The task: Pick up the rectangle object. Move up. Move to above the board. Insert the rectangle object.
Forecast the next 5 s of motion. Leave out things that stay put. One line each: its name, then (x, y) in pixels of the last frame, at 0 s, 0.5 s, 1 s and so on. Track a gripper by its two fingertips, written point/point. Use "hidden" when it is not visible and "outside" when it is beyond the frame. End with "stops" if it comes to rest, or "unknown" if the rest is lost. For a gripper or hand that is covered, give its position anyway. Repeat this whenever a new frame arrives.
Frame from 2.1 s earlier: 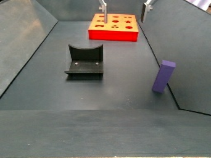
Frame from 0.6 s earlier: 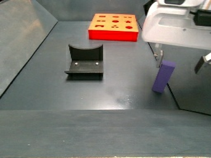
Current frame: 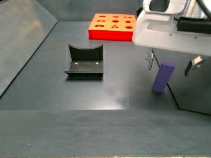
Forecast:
purple rectangular block: (164, 76) (164, 76) (165, 76) (164, 74) (164, 68) (169, 59) (178, 48) (188, 30) (196, 15) hidden hidden
gripper: (151, 69)/(183, 74) (149, 72)/(180, 78) (157, 72)/(171, 75) (156, 71)/(170, 74) (156, 65)/(170, 68) (161, 56)/(176, 59) (167, 45)/(185, 48) (177, 25)/(199, 27) outside outside outside

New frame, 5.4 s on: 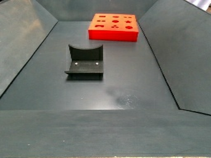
purple rectangular block: hidden hidden hidden (107, 1) (107, 5) (104, 7) (103, 7) stops
gripper: outside outside outside outside outside (101, 2)/(107, 3) (101, 3)/(108, 4) (98, 3)/(105, 3) stops

